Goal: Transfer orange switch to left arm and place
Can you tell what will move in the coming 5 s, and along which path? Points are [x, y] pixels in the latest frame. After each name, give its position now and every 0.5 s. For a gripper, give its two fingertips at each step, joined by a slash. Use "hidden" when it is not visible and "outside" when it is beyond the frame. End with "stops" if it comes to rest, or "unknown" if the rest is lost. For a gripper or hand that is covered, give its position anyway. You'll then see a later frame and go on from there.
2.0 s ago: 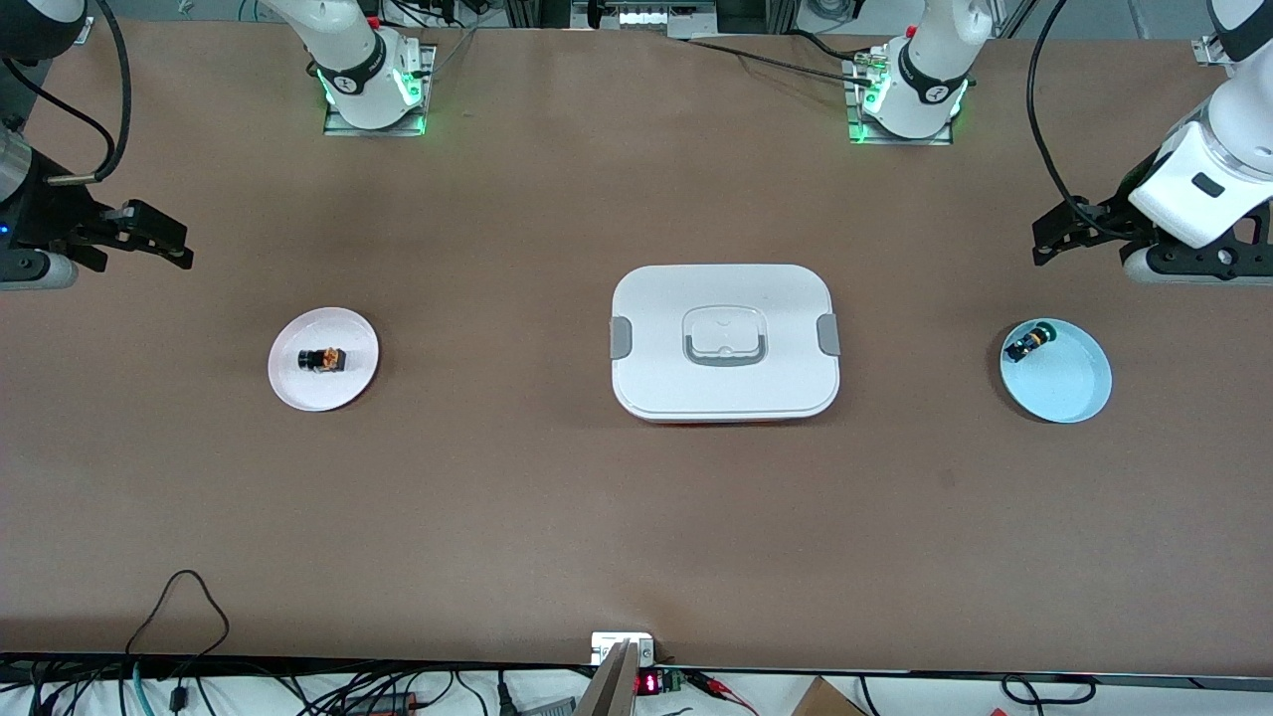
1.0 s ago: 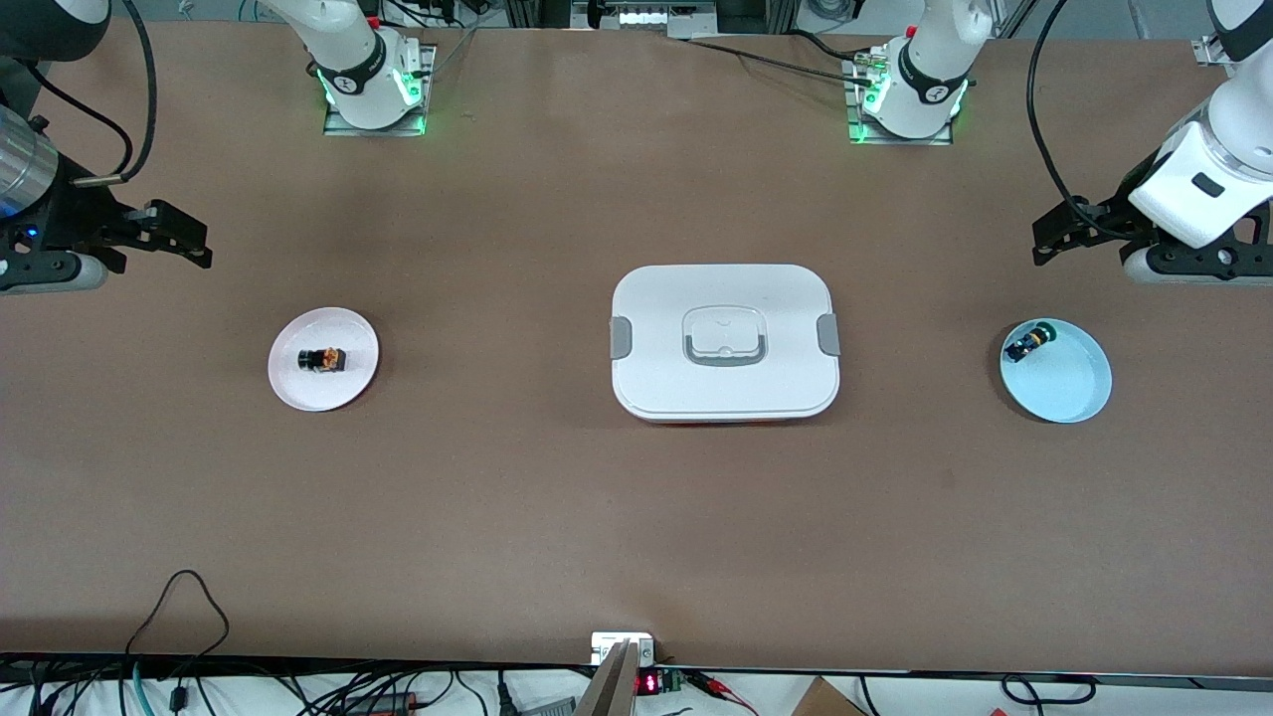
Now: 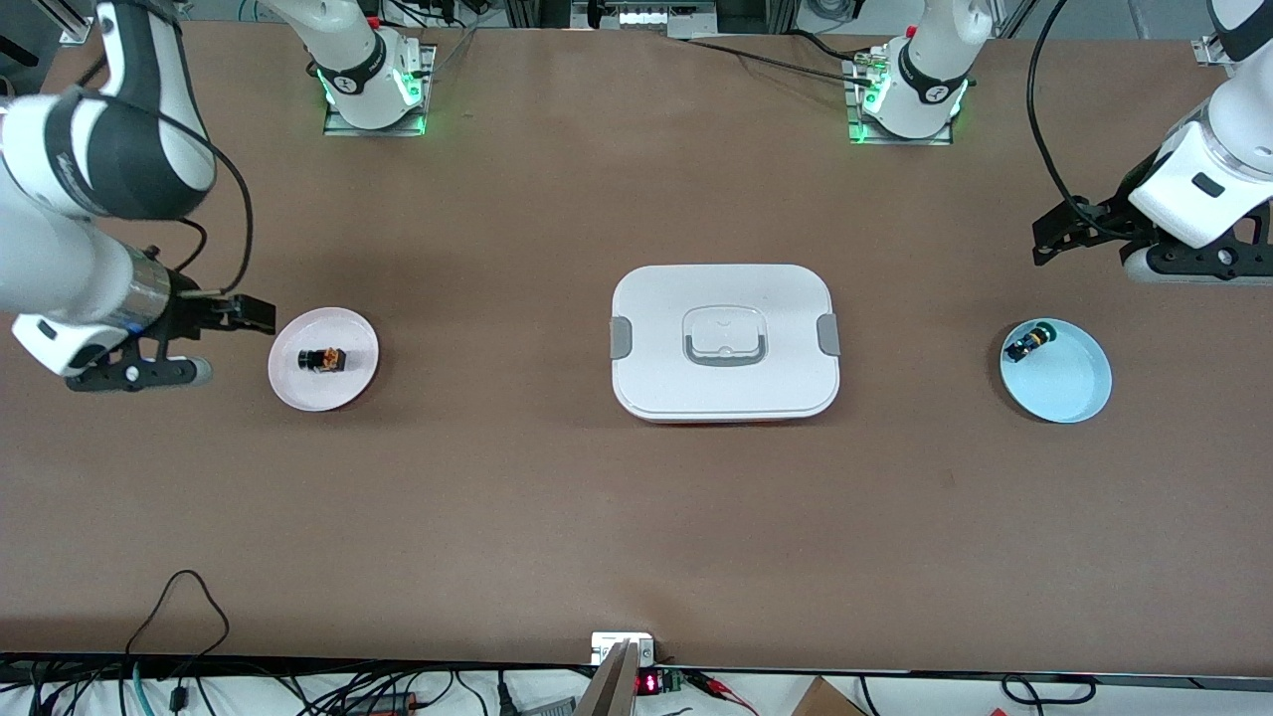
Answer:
orange and black switch: [322, 360] [322, 360] [322, 360] [322, 360] [322, 360] [322, 360] [325, 360] [327, 358] [347, 353] [408, 326] [470, 298]
robot's left gripper: [1037, 258]/[1117, 260] [1037, 258]/[1117, 260] [1037, 258]/[1117, 260] [1037, 258]/[1117, 260] [1037, 258]/[1116, 260] [1037, 258]/[1116, 260] [1037, 258]/[1116, 260] [1036, 257]/[1116, 259] [1037, 251]/[1117, 253] [1016, 226]/[1092, 230] [951, 198]/[1011, 208]
robot's right gripper: [198, 332]/[267, 328] [247, 366]/[308, 366] [278, 358]/[331, 358] [280, 357]/[333, 355] [286, 359]/[338, 355] [300, 362]/[340, 359] [309, 370]/[349, 365] [293, 365]/[337, 358] [315, 373]/[356, 350] [349, 370]/[390, 333] [466, 322]/[490, 269]

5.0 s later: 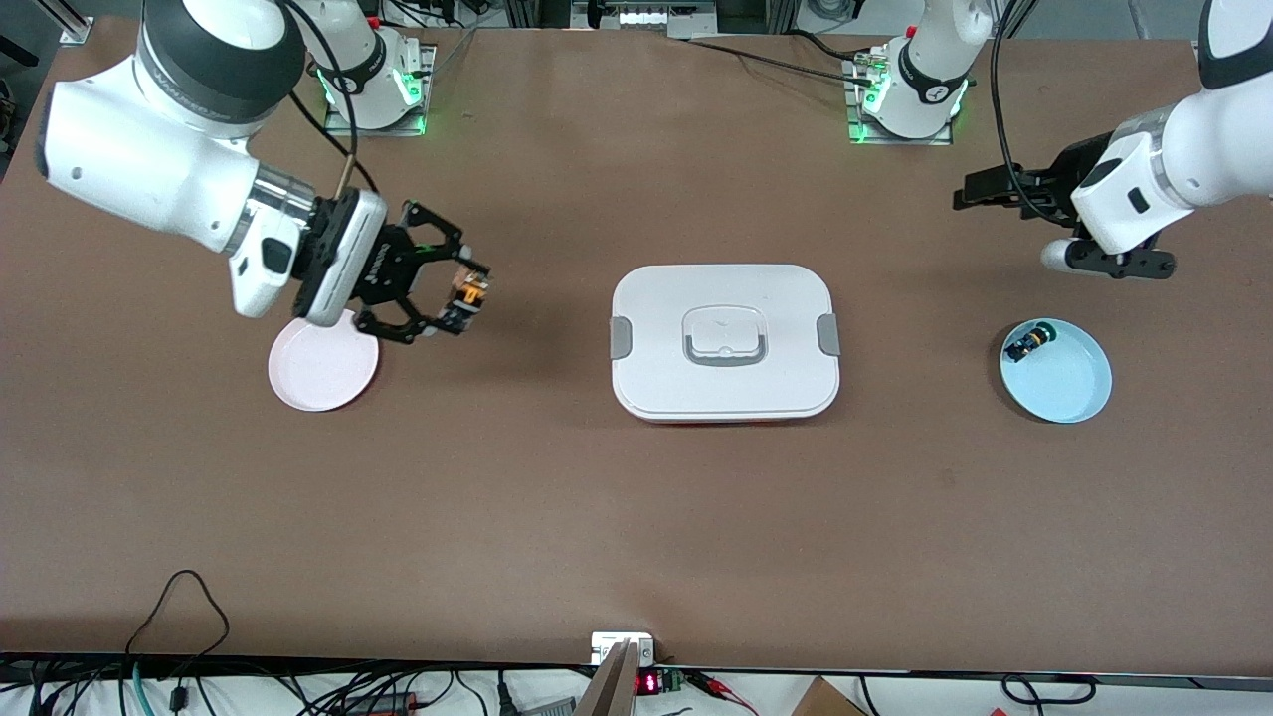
orange and black switch: [465, 300] [534, 273] [603, 246] [669, 221] [675, 219] [680, 217] [680, 217] [680, 219] [690, 226] [743, 259] [842, 305]
robot's left gripper: [955, 200]/[1017, 210] [880, 143]/[917, 165] [796, 156]/[803, 180] [708, 174]/[713, 201] [700, 191]/[698, 219] [676, 191]/[677, 219] [668, 199]/[669, 213] [668, 199]/[669, 213] [673, 204]/[675, 218] [720, 235]/[729, 252] [833, 292]/[848, 311]
robot's right gripper: [458, 326]/[483, 273] [581, 270]/[590, 208] [655, 252]/[657, 190] [674, 254]/[675, 192] [681, 252]/[682, 190] [689, 246]/[690, 185] [688, 248]/[689, 187] [681, 258]/[683, 176] [674, 265]/[678, 183] [618, 309]/[628, 227] [544, 319]/[552, 241]

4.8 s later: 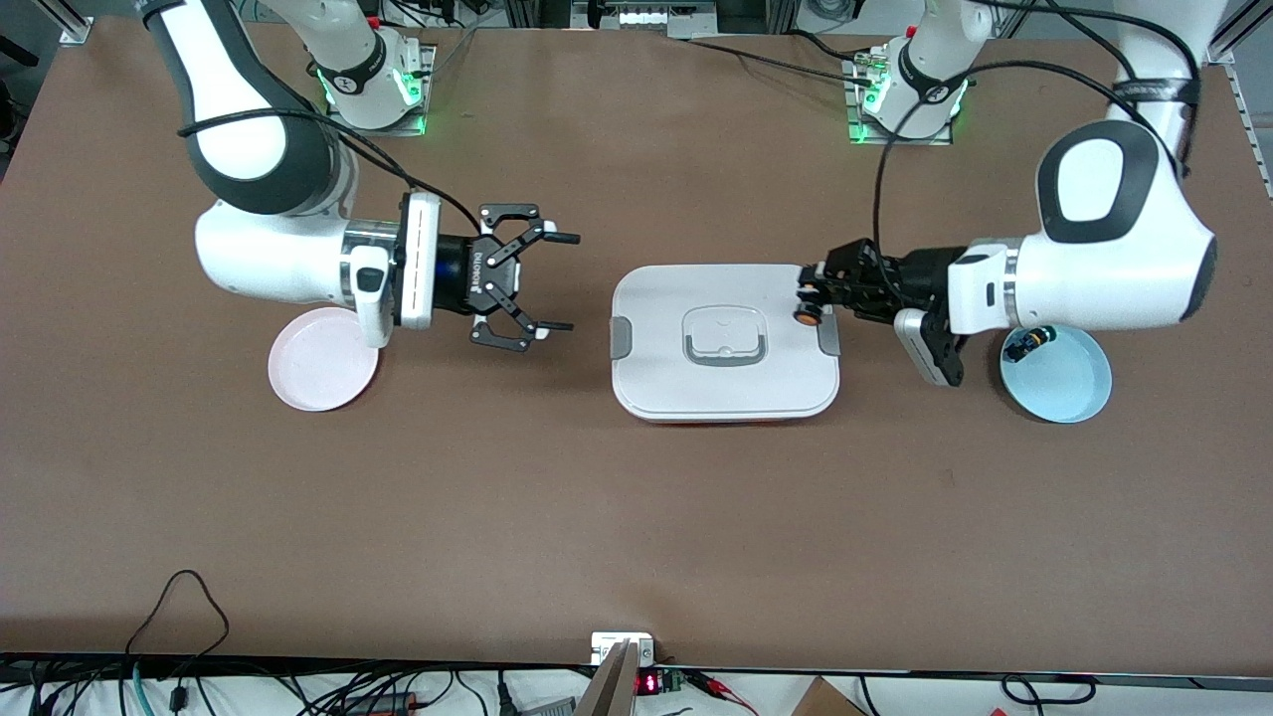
orange and black switch: [812, 294] [892, 322] hidden hidden hidden hidden [1056, 384] stops
robot's left gripper: [800, 276]/[813, 294] [890, 303]/[907, 325] [978, 314]/[990, 339] [1040, 339]/[1050, 363] [1077, 364]/[1083, 387] [1073, 374]/[1078, 396] [1064, 373]/[1068, 395] [1063, 361]/[1071, 405] [1078, 341]/[1091, 396] [1084, 303]/[1112, 363] [1039, 279]/[1099, 326]
robot's right gripper: [569, 322]/[576, 243] [507, 295]/[527, 227] [434, 291]/[481, 257] [253, 283]/[324, 274] [132, 283]/[211, 286] [127, 276]/[203, 277] [139, 285]/[215, 284] [120, 269]/[200, 267] [120, 272]/[200, 271] [120, 271]/[199, 270] [111, 283]/[191, 282]

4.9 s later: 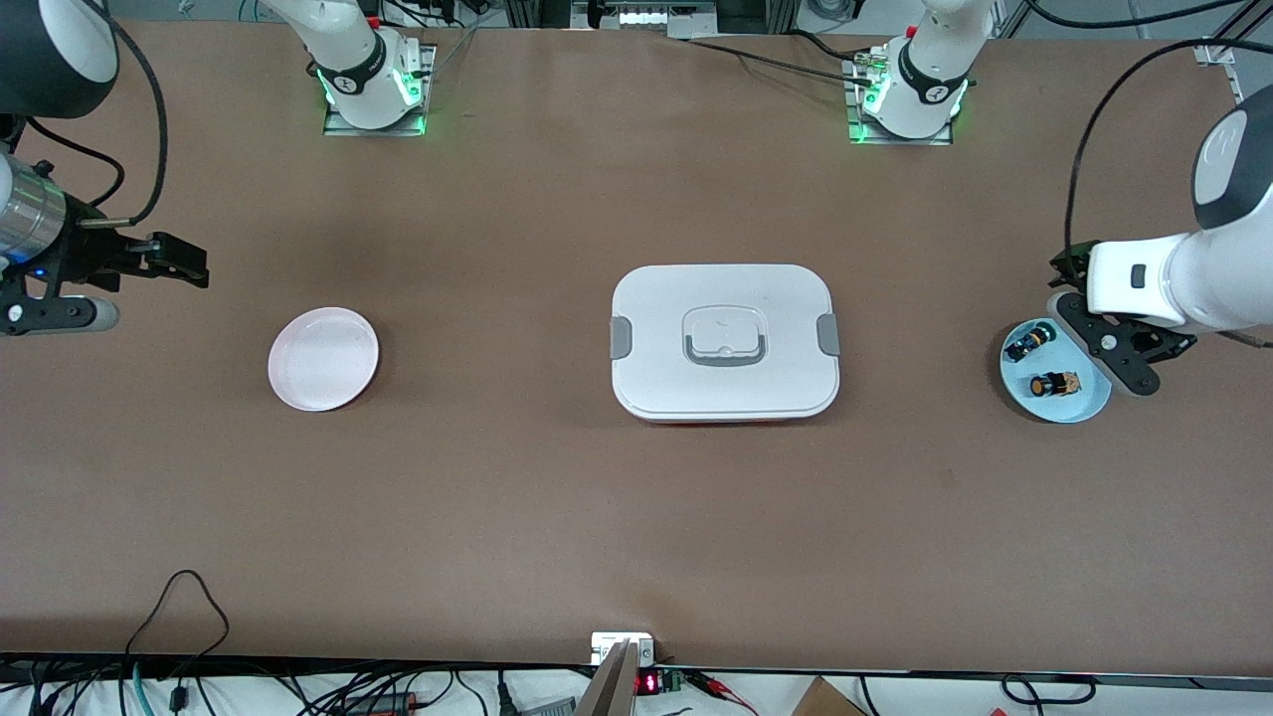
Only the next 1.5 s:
robot's left gripper: [1054, 282]/[1106, 336] [1029, 274]/[1106, 295] [1043, 248]/[1125, 258] [1023, 234]/[1100, 236]

